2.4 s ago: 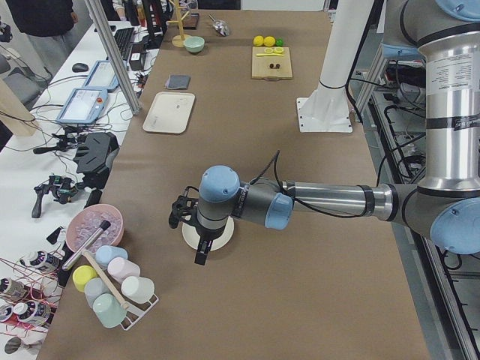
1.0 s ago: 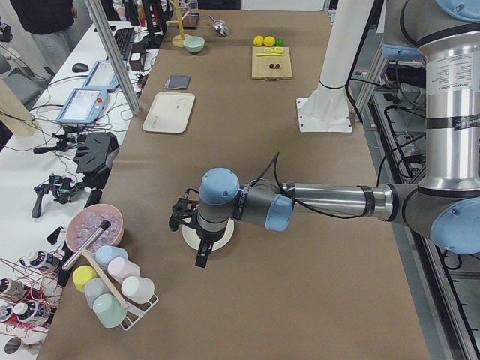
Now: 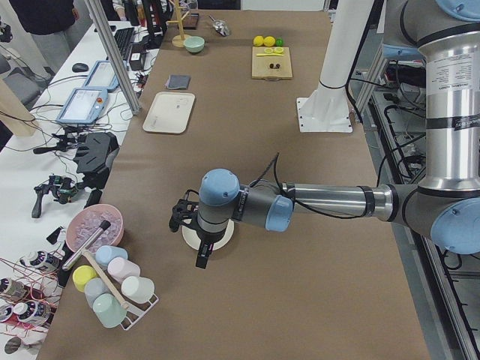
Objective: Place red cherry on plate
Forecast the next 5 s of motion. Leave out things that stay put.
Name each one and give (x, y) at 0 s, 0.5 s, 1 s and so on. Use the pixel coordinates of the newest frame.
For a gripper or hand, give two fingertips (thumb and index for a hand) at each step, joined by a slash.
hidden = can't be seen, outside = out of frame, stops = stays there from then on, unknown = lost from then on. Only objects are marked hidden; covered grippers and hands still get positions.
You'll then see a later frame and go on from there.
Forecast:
cream round plate: (208, 232) (208, 232) (208, 232) (208, 232) (208, 232) (208, 232) (210, 229) (213, 224) (217, 218) (216, 189) (213, 151)
robot's left gripper: (202, 263)/(211, 237) (203, 264)/(211, 238) (203, 265)/(211, 239) (198, 258)/(207, 232) (188, 250)/(200, 227) (198, 251)/(206, 228) (208, 258)/(215, 236) (211, 258)/(215, 243) (212, 250)/(212, 249) (196, 230)/(196, 229) (184, 182)/(184, 180)

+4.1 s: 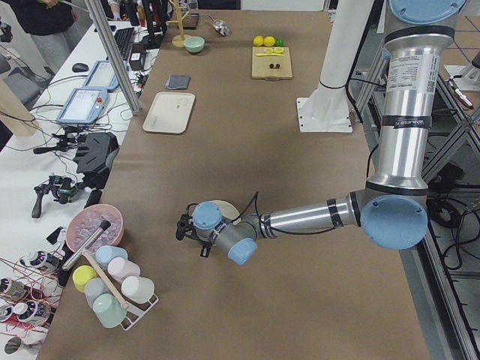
cream round plate: (217, 217) (215, 178) (213, 140) (213, 107) (232, 106) stops
robot's left gripper: (209, 247)/(209, 245) (190, 220)/(190, 219) (188, 163)/(188, 162) (216, 124)/(216, 123) (237, 120)/(237, 119) (240, 122)/(239, 118) (227, 123)/(225, 107) (212, 132)/(212, 116) (202, 136)/(204, 120) stops
robot's right gripper: outside outside outside outside outside outside (233, 11)/(236, 7) (246, 40)/(250, 34) (263, 57)/(264, 50) (268, 65)/(269, 57) (266, 69)/(267, 62)

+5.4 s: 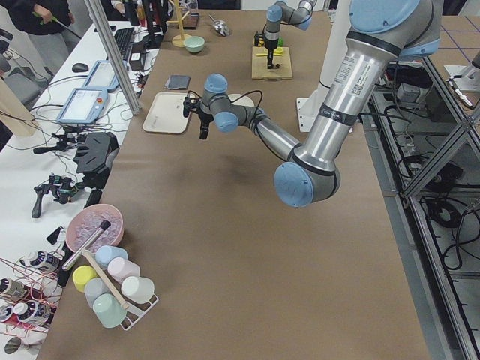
dark red cherry: (271, 66) (268, 64) (265, 61) (256, 65) (244, 77) (240, 89) (237, 100) (235, 107) stops
dark red cherry: (277, 66) (274, 64) (271, 62) (262, 67) (250, 79) (247, 91) (243, 102) (241, 109) stops
hand on the left: (51, 16)/(47, 22) (39, 27)/(35, 33) (27, 38)/(23, 44) (32, 35)/(28, 42) (50, 22)/(45, 29) (44, 29)/(38, 35) (37, 36)/(32, 42) (31, 42)/(26, 47) (26, 46)/(22, 51) (23, 48)/(19, 53) (28, 38)/(26, 44)
hand on the right: (71, 18)/(71, 23) (68, 17)/(69, 22) (65, 16)/(66, 21) (63, 16)/(65, 20) outside outside outside outside outside (56, 16)/(58, 21) (60, 10)/(63, 13)
robot's left gripper: (201, 139)/(203, 123) (201, 139)/(203, 123) (196, 139)/(197, 123) (179, 167)/(184, 150) (179, 209)/(186, 189) (184, 225)/(190, 204) (184, 227)/(190, 205) (183, 227)/(189, 205) (182, 232)/(188, 208) (184, 241)/(191, 216) (188, 247)/(194, 222)
robot's right gripper: (266, 69)/(267, 64) (267, 68)/(267, 65) (265, 62)/(265, 60) (252, 64)/(252, 62) (234, 78)/(235, 76) (223, 95)/(223, 93) (228, 104)/(228, 102) (225, 86)/(227, 77) (219, 31)/(220, 22) (225, 2)/outside (231, 0)/outside

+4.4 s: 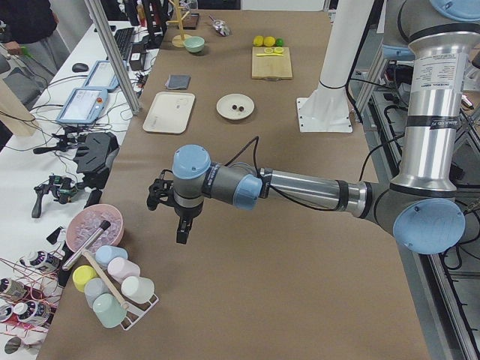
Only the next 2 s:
hand on the left: (22, 49)/(18, 55) (27, 40)/(25, 45) (33, 30)/(31, 36) (35, 23)/(34, 30) (34, 22)/(33, 30)
hand on the right: (55, 17)/(57, 22) (60, 11)/(62, 14) (64, 4)/(68, 6) (66, 1)/(71, 2) outside
robot's left gripper: (183, 240)/(190, 215) (187, 246)/(194, 221) (194, 253)/(200, 227) stops

